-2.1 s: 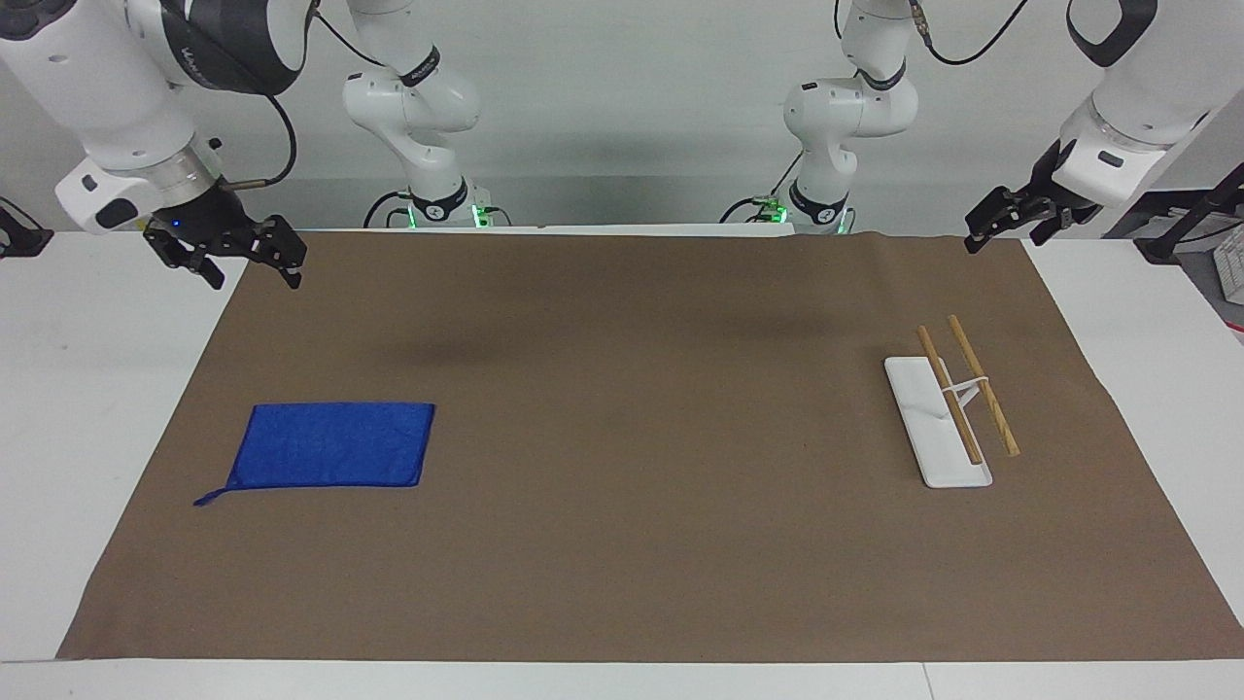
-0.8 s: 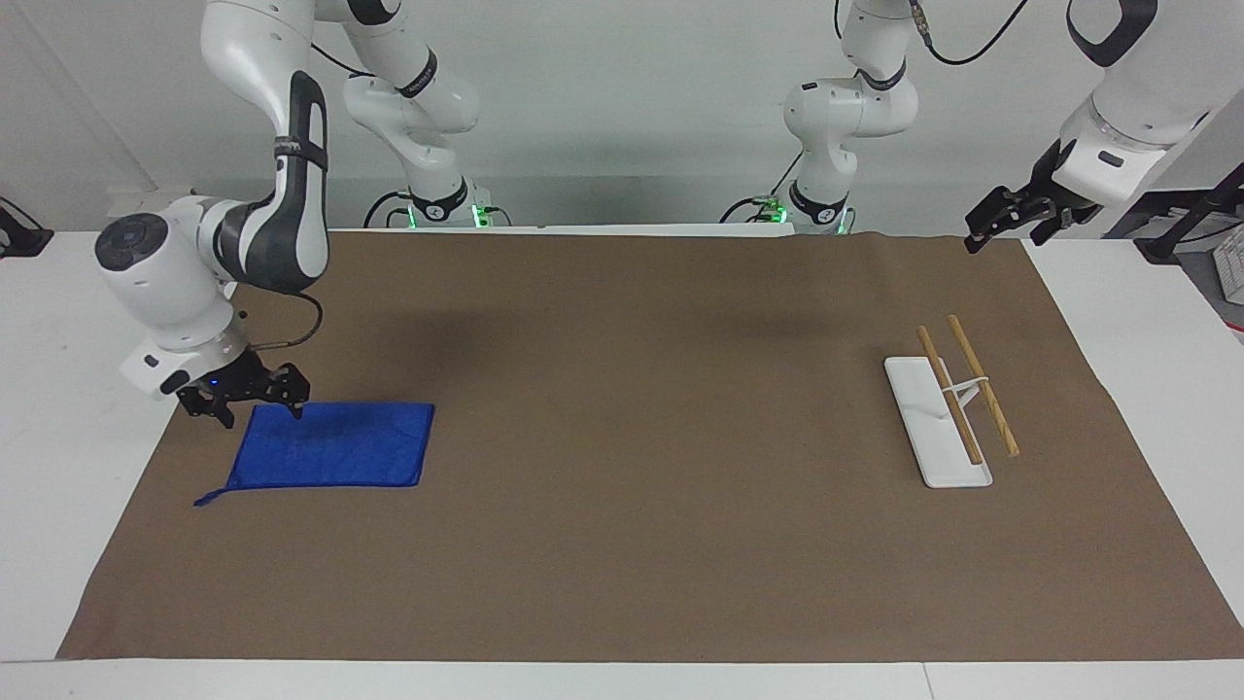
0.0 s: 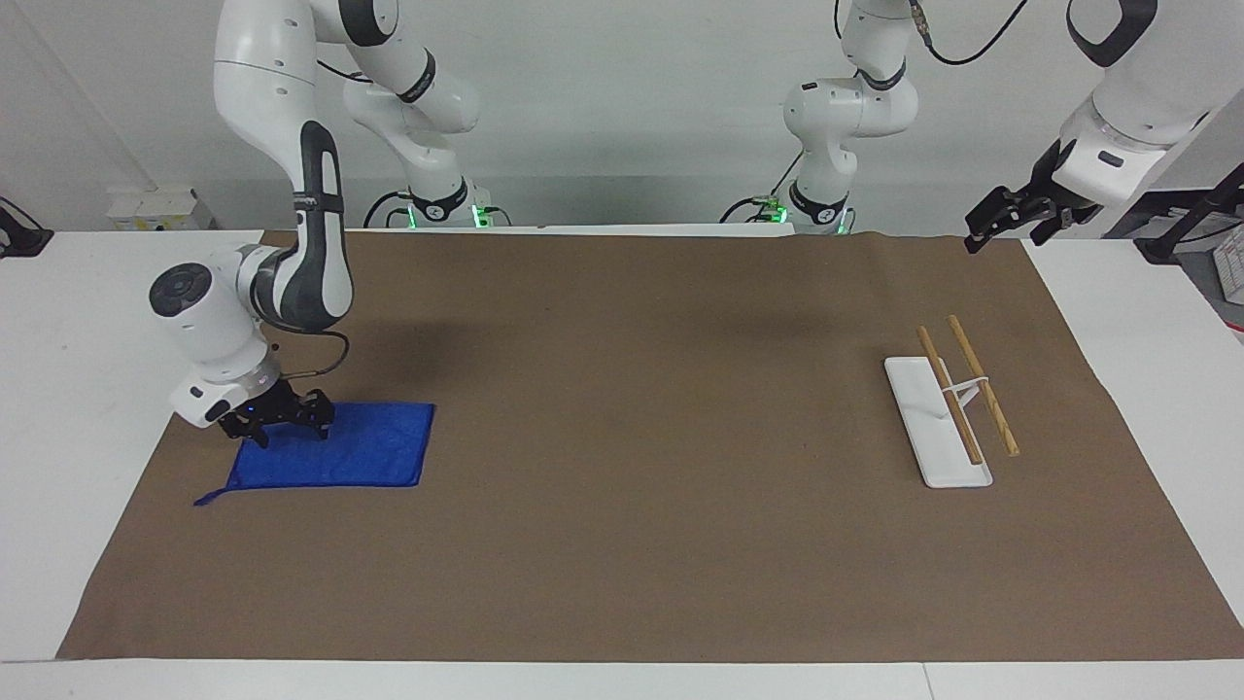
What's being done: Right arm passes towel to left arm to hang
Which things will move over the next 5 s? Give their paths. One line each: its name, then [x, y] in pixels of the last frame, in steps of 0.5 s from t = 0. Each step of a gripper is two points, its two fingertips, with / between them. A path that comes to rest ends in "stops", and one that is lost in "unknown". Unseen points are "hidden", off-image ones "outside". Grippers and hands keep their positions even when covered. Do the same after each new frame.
blue towel: [332, 445] [327, 445] [338, 439] [381, 419] [459, 377] [590, 343] [695, 318] [743, 301] stops
robot's left gripper: [973, 247]/[1034, 239] [973, 247]/[1034, 239] [973, 247]/[1034, 239] [973, 247]/[1034, 239] [973, 247]/[1034, 239] [973, 247]/[1034, 239] [925, 273]/[972, 251] [925, 273]/[972, 251] [918, 279]/[960, 254] [808, 288]/[850, 267] [817, 323]/[811, 279]
robot's right gripper: [266, 446]/[321, 438] [282, 448]/[316, 442] [299, 440]/[307, 438] [341, 409]/[349, 408] [465, 350]/[473, 353] [599, 316]/[605, 320] [693, 296]/[698, 300] [727, 282]/[731, 287] stops

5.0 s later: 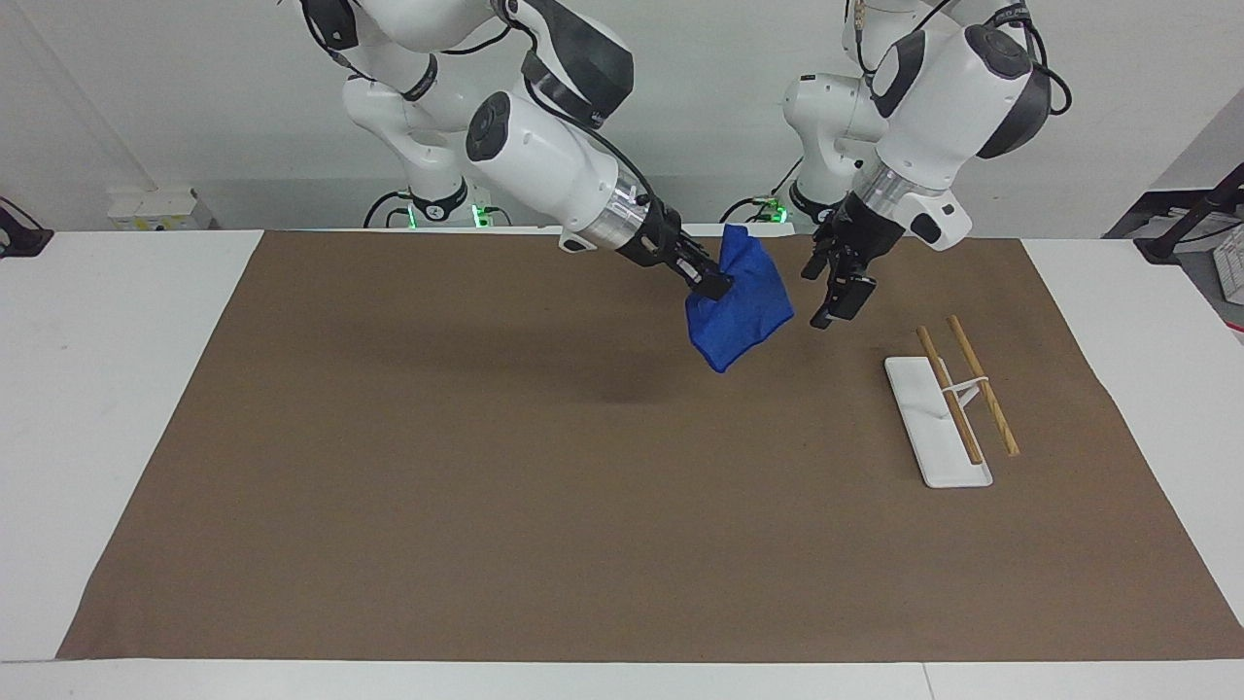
blue towel: [739, 301] [728, 299] [728, 299] [734, 302] [738, 305] [737, 309] [738, 329] [814, 359] [903, 371] [978, 373] [996, 371]
robot's left gripper: [818, 325]/[808, 280] [768, 321]/[750, 275] [773, 342]/[751, 307] [762, 332]/[758, 327] [761, 330]/[760, 329] [766, 332]/[765, 331] [771, 333]/[770, 332] [846, 354]/[845, 353] [938, 365]/[938, 364] [1005, 365]/[1005, 364] [1048, 363]/[1048, 362]
robot's right gripper: [725, 283]/[729, 288] [719, 282]/[723, 287] [719, 282]/[723, 287] [719, 282]/[723, 287] [719, 282]/[723, 287] [716, 284]/[721, 290] [686, 282]/[719, 307] [566, 319]/[622, 334] [366, 303]/[433, 310] [231, 281]/[303, 283] [229, 278]/[301, 280]

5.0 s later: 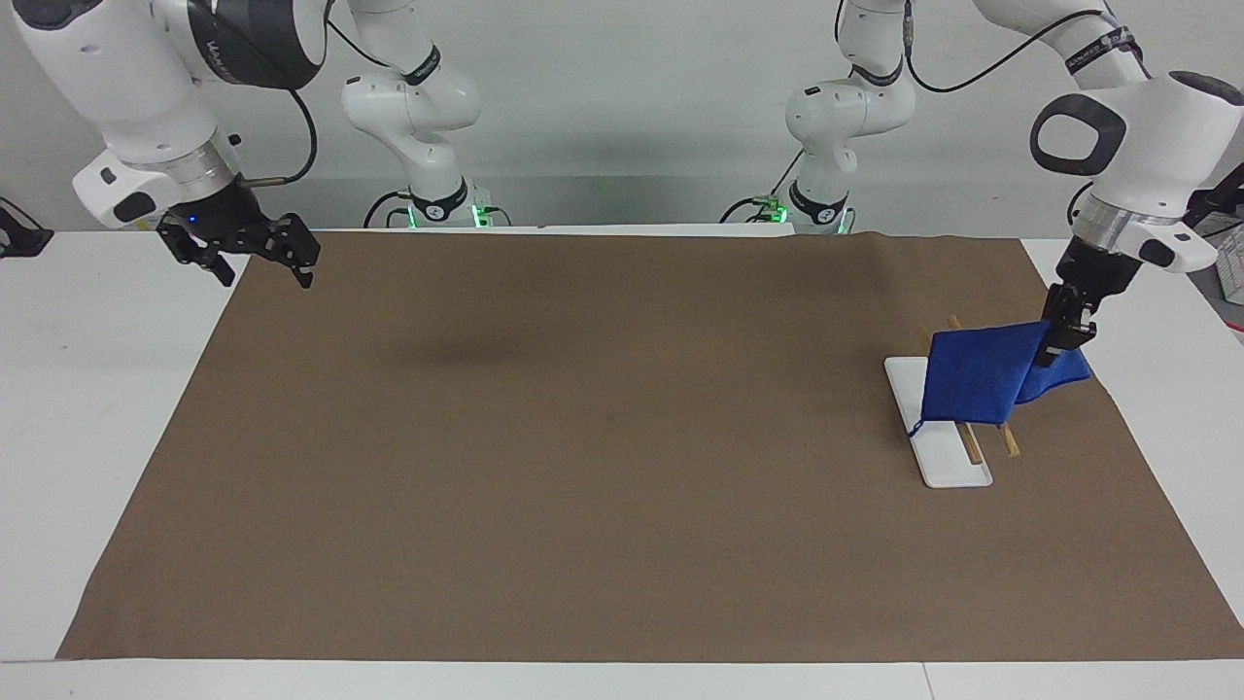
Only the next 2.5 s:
blue towel: [995, 371] [1009, 371] [985, 377] [970, 387] [952, 399] [952, 399]
robot's left gripper: [1047, 363]/[1047, 362] [1062, 363]/[1062, 362] [1040, 366]/[1039, 365] [1027, 369]/[1024, 360] [1053, 369]/[1041, 330] [1049, 330]/[1069, 295]
robot's right gripper: [229, 278]/[301, 280] [221, 275]/[293, 277] [201, 269]/[271, 275] stops

